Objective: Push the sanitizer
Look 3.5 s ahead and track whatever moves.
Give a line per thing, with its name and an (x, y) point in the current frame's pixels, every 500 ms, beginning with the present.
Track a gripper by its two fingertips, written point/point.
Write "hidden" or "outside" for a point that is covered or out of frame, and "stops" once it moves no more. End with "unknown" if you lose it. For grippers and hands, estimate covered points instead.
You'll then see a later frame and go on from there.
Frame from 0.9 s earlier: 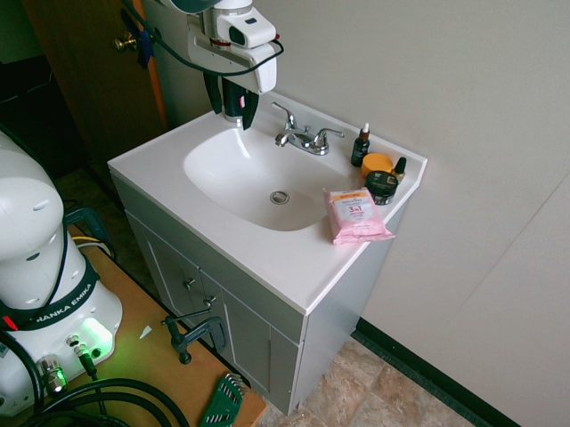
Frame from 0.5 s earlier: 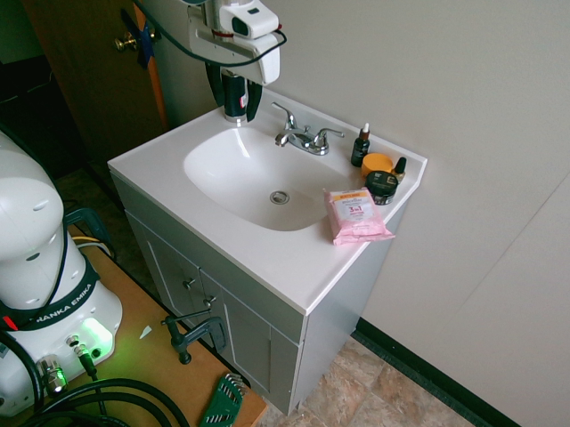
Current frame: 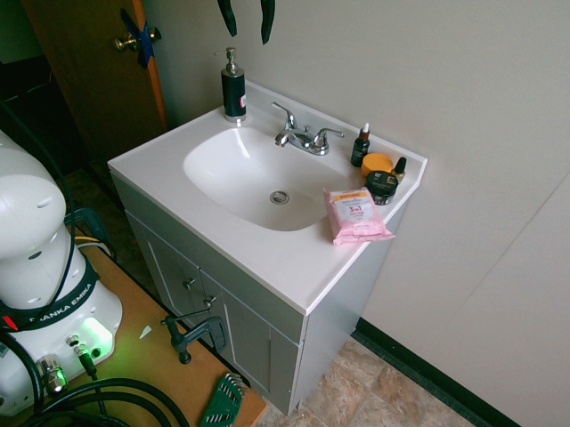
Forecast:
gripper: (268, 41)/(238, 33) (261, 23)/(237, 18) (243, 27)/(230, 24) (233, 34)/(231, 34) (236, 44)/(236, 44) (233, 44)/(233, 44) (231, 51)/(231, 51) (230, 34)/(230, 34)

